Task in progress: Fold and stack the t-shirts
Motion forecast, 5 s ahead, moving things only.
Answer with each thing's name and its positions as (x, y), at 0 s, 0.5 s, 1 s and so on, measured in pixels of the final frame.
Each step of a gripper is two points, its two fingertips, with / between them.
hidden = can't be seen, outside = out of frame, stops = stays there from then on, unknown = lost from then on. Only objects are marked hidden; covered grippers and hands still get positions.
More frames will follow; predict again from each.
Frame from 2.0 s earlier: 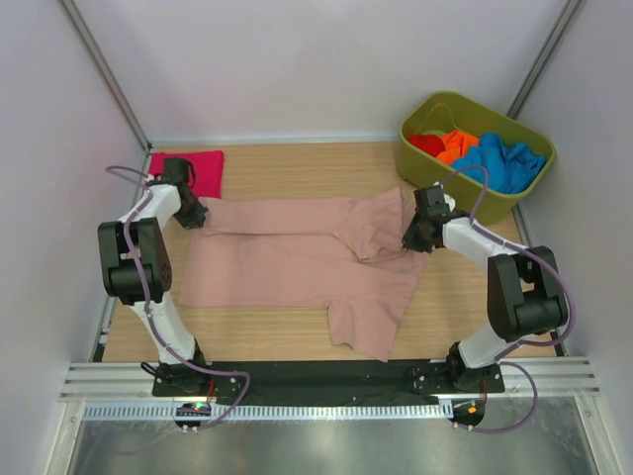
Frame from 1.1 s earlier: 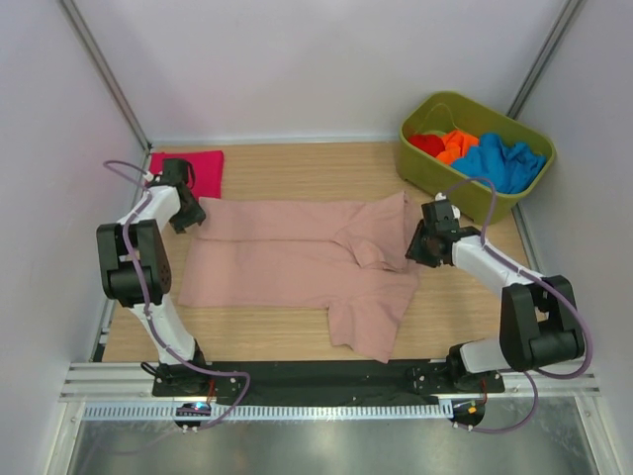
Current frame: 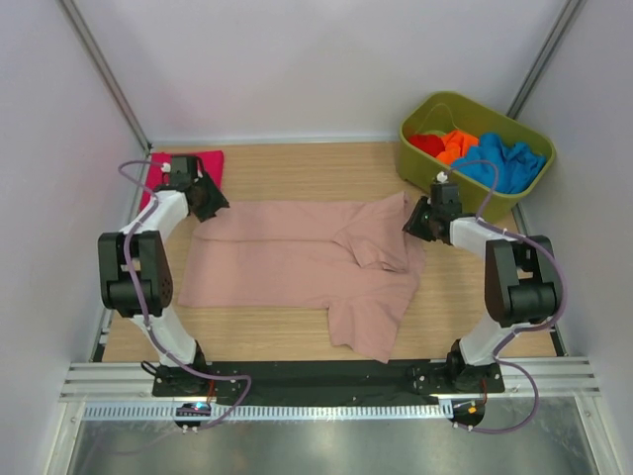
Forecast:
robot's left gripper: (216, 213)/(227, 205) (229, 213)/(239, 206) (227, 213)/(238, 204) (227, 212)/(238, 203) (227, 212)/(238, 203) (227, 212)/(238, 203) (227, 212)/(238, 203) (220, 214)/(234, 205) (219, 217)/(233, 208) (216, 219)/(231, 210) (212, 221)/(226, 213)
robot's right gripper: (404, 229)/(410, 232) (406, 235)/(407, 236) (416, 237)/(416, 237) (400, 243)/(405, 245) (402, 244)/(406, 245) (408, 237)/(408, 237) (414, 263)/(414, 263) (407, 214)/(420, 219) (402, 202)/(412, 206) (400, 203)/(413, 208) (395, 206)/(407, 209)

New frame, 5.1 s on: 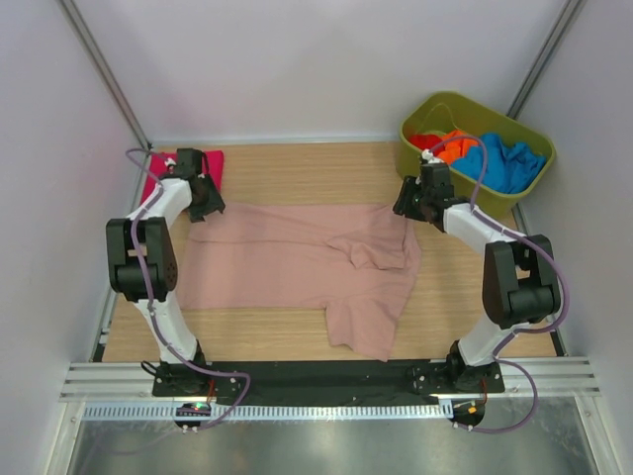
robot's left gripper: (205, 219)/(220, 211) (186, 234)/(198, 227) (191, 232)/(192, 232) (189, 239)/(189, 239) (182, 243)/(189, 240) (183, 239)/(193, 231) (193, 240)/(193, 240) (192, 240)/(192, 240) (189, 240)/(191, 239) (182, 219)/(193, 210) (191, 214)/(202, 206)
robot's right gripper: (395, 208)/(408, 211) (395, 219)/(406, 222) (397, 222)/(402, 223) (401, 212)/(401, 212) (404, 210)/(404, 210) (402, 210)/(402, 210) (404, 208)/(404, 208) (405, 206)/(405, 206) (405, 198)/(405, 198) (398, 204)/(409, 207) (399, 237)/(410, 240)

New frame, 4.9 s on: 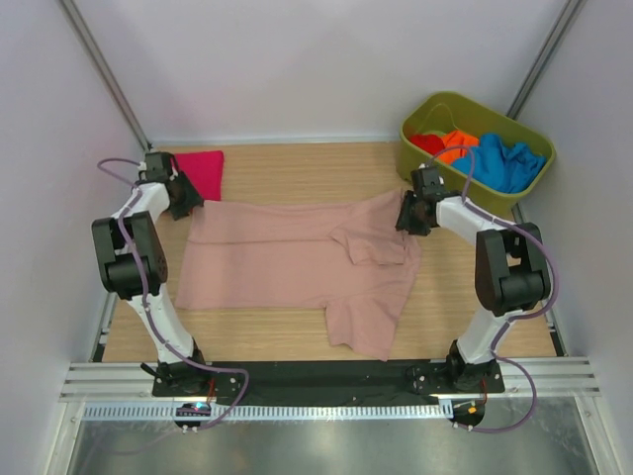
robot's left gripper: (190, 213)/(202, 205) (198, 212)/(198, 212) (192, 216)/(197, 212) (165, 209)/(179, 196) (165, 241)/(186, 217) (162, 257)/(181, 233) (155, 269)/(174, 245) (153, 284)/(166, 264) (171, 309)/(183, 291) (185, 312)/(191, 303) (184, 297)/(184, 297)
robot's right gripper: (398, 229)/(409, 232) (405, 245)/(405, 245) (411, 243)/(414, 244) (364, 263)/(374, 262) (371, 345)/(384, 341) (379, 348)/(392, 349) (381, 352)/(384, 353) (382, 332)/(382, 332) (382, 309)/(382, 309) (382, 305)/(382, 305) (389, 296)/(389, 296)

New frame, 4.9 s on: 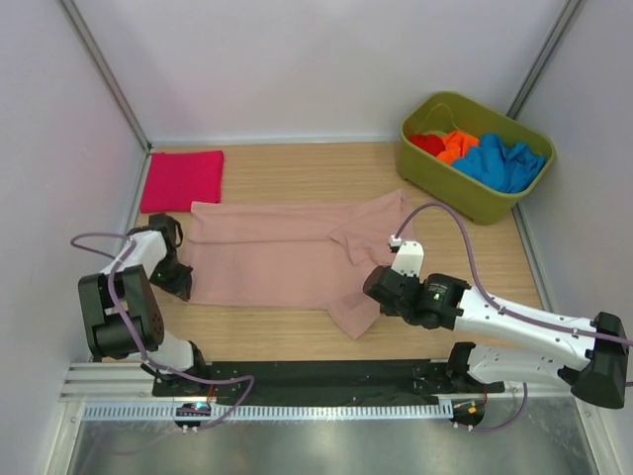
pink t-shirt: (306, 257) (303, 246) (302, 242) stops
robot's left gripper: (185, 299)/(185, 299) (181, 281)/(181, 281) (187, 258)/(187, 258) (188, 249)/(188, 249) (191, 246)/(191, 246) (191, 246)/(191, 246) (174, 241)/(187, 227) (187, 275)/(193, 270) (182, 276)/(189, 271) stops
robot's right gripper: (387, 299)/(387, 299) (397, 269)/(397, 269) (399, 245)/(399, 245) (396, 238)/(396, 238) (395, 235)/(395, 235) (402, 238)/(402, 238) (396, 239)/(396, 239) (396, 239)/(396, 239) (402, 222)/(402, 222) (389, 216)/(403, 212) (396, 256)/(417, 257)

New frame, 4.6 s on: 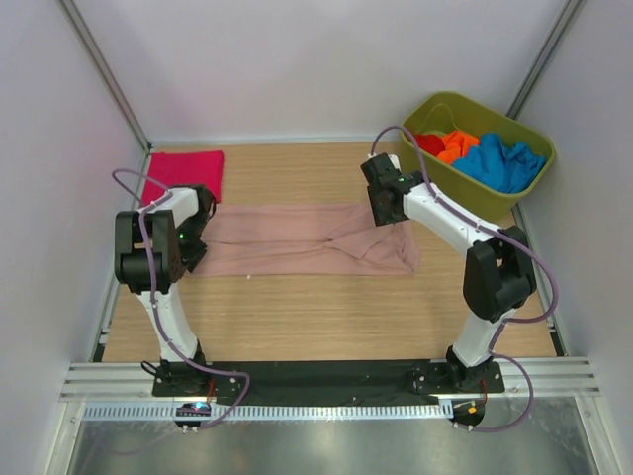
robot's left gripper: (180, 277)/(188, 271) (176, 275)/(185, 270) (174, 269)/(183, 264) (174, 266)/(183, 261) (171, 267)/(180, 263) (164, 278)/(174, 274) (154, 260)/(169, 251) (174, 254)/(192, 243) (186, 257)/(205, 245) (186, 258)/(204, 248) (184, 252)/(201, 243)
robot's right gripper: (388, 222)/(405, 218) (393, 262)/(415, 264) (381, 266)/(401, 266) (388, 270)/(396, 271) (405, 284)/(405, 284) (410, 290)/(410, 290) (414, 271)/(422, 275) (378, 271)/(387, 275) (364, 269)/(374, 275) (366, 271)/(366, 271) (367, 261)/(367, 261)

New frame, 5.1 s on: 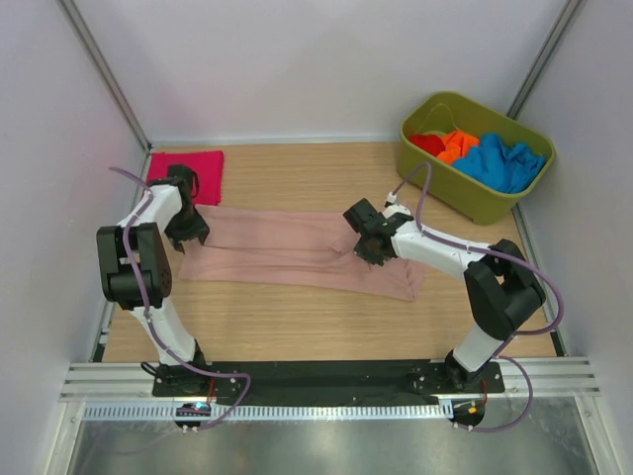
robot's left gripper: (185, 252)/(200, 243) (190, 251)/(200, 246) (191, 247)/(191, 247) (186, 247)/(193, 243) (199, 237)/(212, 231) (236, 243)/(250, 239) (242, 245)/(255, 240) (244, 245)/(257, 240) (244, 245)/(257, 240) (249, 244)/(262, 239) (250, 244)/(264, 239)
robot's right gripper: (366, 256)/(366, 256) (363, 245)/(363, 245) (368, 237)/(368, 237) (366, 232)/(369, 233) (376, 226)/(388, 228) (359, 237)/(372, 239) (345, 227)/(356, 229) (331, 216)/(341, 220) (339, 214)/(349, 217) (360, 225)/(368, 228) (358, 233)/(365, 235)

